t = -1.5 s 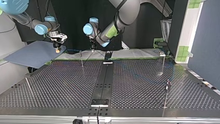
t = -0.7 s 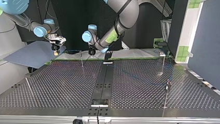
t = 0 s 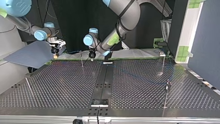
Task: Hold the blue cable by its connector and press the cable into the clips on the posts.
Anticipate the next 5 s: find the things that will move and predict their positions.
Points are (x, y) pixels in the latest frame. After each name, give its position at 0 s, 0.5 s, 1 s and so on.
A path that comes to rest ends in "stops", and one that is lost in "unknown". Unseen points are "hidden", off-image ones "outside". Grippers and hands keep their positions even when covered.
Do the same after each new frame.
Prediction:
blue cable: (125, 72) (125, 73) (126, 73) (126, 73) (126, 72) (126, 70) (128, 66) stops
robot's left gripper: (93, 60) (97, 61) (96, 62) (98, 65) (97, 63) (95, 57) (87, 51) (81, 49) (81, 50) (82, 50) (81, 47)
robot's right gripper: (57, 56) (55, 60) (55, 62) (57, 62) (58, 61) stops

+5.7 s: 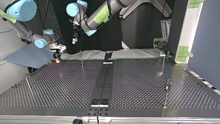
robot's left gripper: (75, 42) (82, 42) (84, 39) (85, 39) (87, 37) (95, 38) (102, 35) (110, 30) (118, 26) (126, 21) (127, 19)

